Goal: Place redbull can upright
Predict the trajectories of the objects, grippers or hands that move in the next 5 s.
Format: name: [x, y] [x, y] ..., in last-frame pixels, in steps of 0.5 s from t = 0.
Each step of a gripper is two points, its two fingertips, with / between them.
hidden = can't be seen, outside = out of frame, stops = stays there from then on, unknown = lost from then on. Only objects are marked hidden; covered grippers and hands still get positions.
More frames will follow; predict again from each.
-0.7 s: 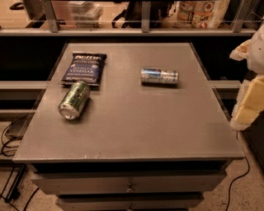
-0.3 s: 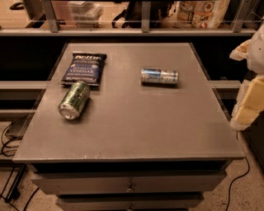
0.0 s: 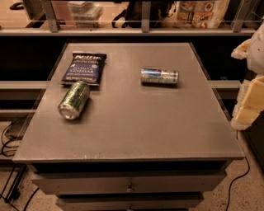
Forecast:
robot gripper with yellow fingers: [238, 126]/[233, 55] [224, 125]/[215, 55] [212, 122]/[202, 56] [201, 118]/[192, 57] [189, 114]/[181, 57] [176, 109]/[170, 58] [169, 104]/[164, 59] [167, 100]/[162, 60] [165, 98]/[160, 62] [163, 93]/[160, 66] [161, 84]/[159, 71]

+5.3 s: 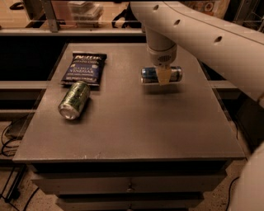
silver and blue Red Bull can: [161, 75] [165, 72] [166, 73] [164, 77] [163, 79] [161, 81] [161, 83] [160, 86] [158, 89] [160, 90] [161, 91]
robot gripper with yellow fingers: [164, 84]/[162, 70] [167, 83]/[165, 67] [168, 85]/[164, 67] [165, 89]/[162, 70] [162, 91]/[160, 73] [160, 94]/[159, 76] [158, 95]/[158, 78] [155, 96]/[156, 80] [152, 98]/[154, 83] [153, 107]/[158, 80] [153, 115]/[162, 77]

